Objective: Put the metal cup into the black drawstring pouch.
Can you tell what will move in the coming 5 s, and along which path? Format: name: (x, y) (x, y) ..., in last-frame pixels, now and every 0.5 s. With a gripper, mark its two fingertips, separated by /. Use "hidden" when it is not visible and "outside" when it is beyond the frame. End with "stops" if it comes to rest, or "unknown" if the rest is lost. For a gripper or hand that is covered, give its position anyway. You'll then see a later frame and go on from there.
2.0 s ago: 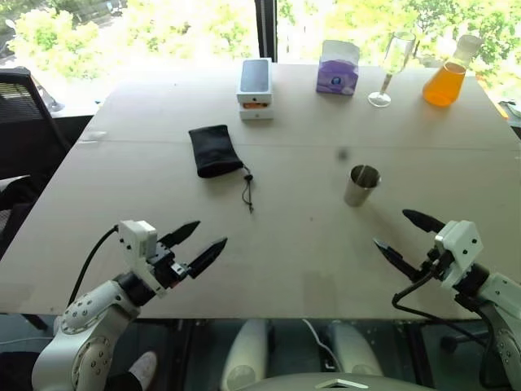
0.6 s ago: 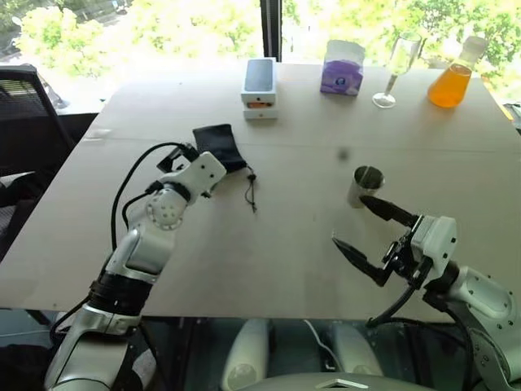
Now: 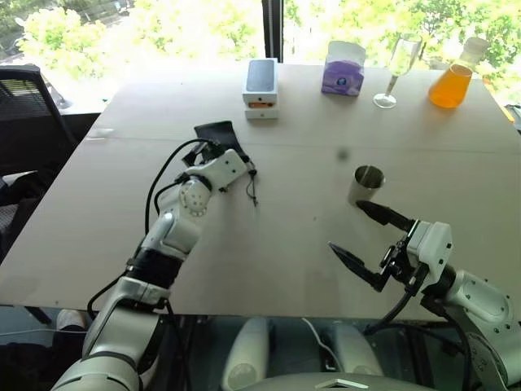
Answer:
black drawstring pouch: (221, 147) (219, 145) (222, 148) (242, 169) (265, 183) (269, 183) (274, 183) (276, 183) (270, 180) stops
metal cup: (363, 186) (363, 186) (363, 186) (363, 186) (363, 185) (362, 183) (362, 181) (359, 180) (334, 186) (314, 190) (299, 188)
left gripper: (212, 150)/(230, 169) (215, 150)/(228, 164) (223, 154)/(232, 163) (249, 173)/(254, 181) (276, 187)/(277, 194) (279, 189)/(281, 196) (283, 192)/(284, 198) (284, 193)/(285, 198) (277, 190)/(279, 196) (272, 188)/(274, 194) (274, 187)/(276, 192)
right gripper: (356, 203)/(328, 242) (356, 201)/(328, 240) (358, 198)/(330, 235) (367, 189)/(337, 223) (373, 182)/(344, 212) (369, 178)/(348, 200) (366, 174)/(351, 188) (361, 172)/(351, 181) (337, 177)/(327, 184) (317, 181)/(309, 186) (303, 177)/(295, 182)

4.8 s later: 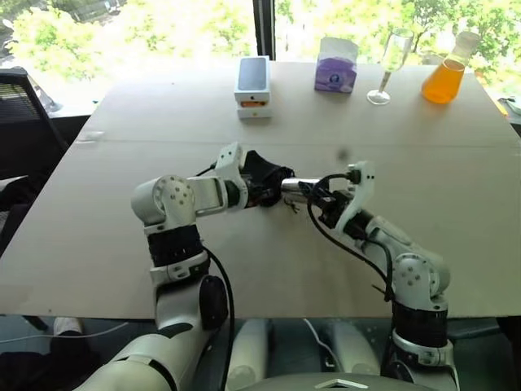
black drawstring pouch: (266, 178) (269, 176) (271, 181) (271, 173) (272, 165) (272, 158) (268, 150) (264, 145) (264, 148) (265, 152) (264, 158)
metal cup: (304, 190) (292, 184) (289, 185) hidden hidden hidden hidden hidden hidden hidden hidden
left gripper: (273, 188)/(274, 194) (276, 184)/(278, 190) (293, 171)/(294, 177) (294, 165)/(295, 170) (295, 158)/(297, 163) (296, 156)/(297, 160) (297, 146)/(298, 151) (293, 138)/(295, 142) (295, 143)/(297, 147) (298, 147)/(300, 152) (294, 151)/(296, 155)
right gripper: (308, 180)/(299, 185) (297, 173)/(288, 178) (292, 174)/(284, 181) (284, 174)/(276, 180) (275, 173)/(268, 179) (283, 166)/(276, 173) (281, 160)/(274, 167) (274, 158)/(266, 166) (274, 159)/(265, 168) (275, 158)/(266, 166) (272, 161)/(263, 170)

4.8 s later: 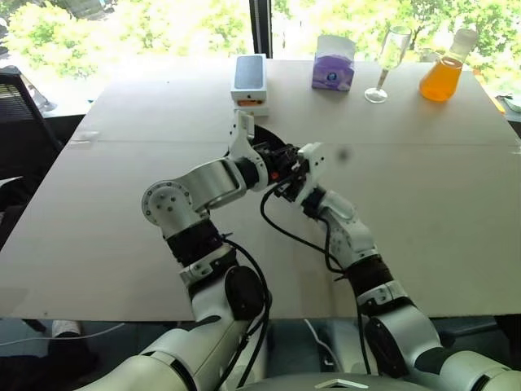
black drawstring pouch: (265, 152) (261, 169) (257, 186) (253, 195) (247, 191) (240, 182) (236, 188) (228, 192) (239, 193) (257, 192) (263, 190)
left gripper: (298, 147)/(300, 152) (288, 156)/(290, 160) (278, 164)/(280, 168) (270, 174)/(272, 179) (261, 178)/(263, 183) (246, 165)/(249, 170) (241, 172)/(244, 176) (230, 176)/(233, 181) (239, 180)/(243, 187) (260, 171)/(267, 184) (278, 148)/(289, 169)
right gripper: (274, 156)/(265, 165) (268, 169)/(259, 179) (261, 182)/(253, 193) (262, 182)/(252, 205) (268, 174)/(256, 208) (275, 184)/(260, 216) (274, 169)/(260, 202) (267, 170)/(260, 191) (285, 158)/(283, 167) (303, 136)/(302, 142) (293, 120)/(293, 127)

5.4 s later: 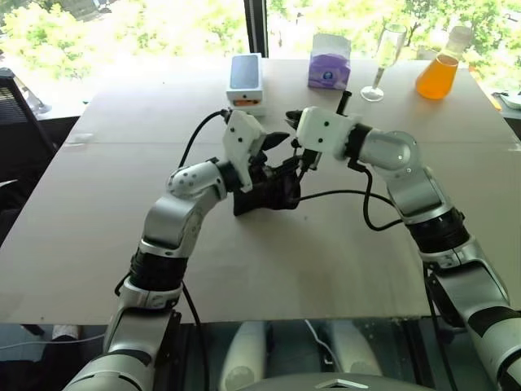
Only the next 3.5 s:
black drawstring pouch: (267, 189) (267, 190) (265, 194) (263, 199) (259, 198) (246, 190) stops
left gripper: (290, 134)/(302, 157) (296, 150)/(300, 157) (292, 176)/(298, 181) (296, 191)/(300, 197) (281, 188)/(292, 196) (239, 158)/(265, 172) (211, 160)/(242, 171) (208, 207)/(238, 226)
right gripper: (286, 113)/(286, 121) (299, 110)/(300, 118) (339, 108)/(341, 117) (358, 139)/(359, 146) (368, 175)/(364, 184) (388, 188)/(374, 207) (399, 186)/(370, 210) (409, 215)/(382, 239)

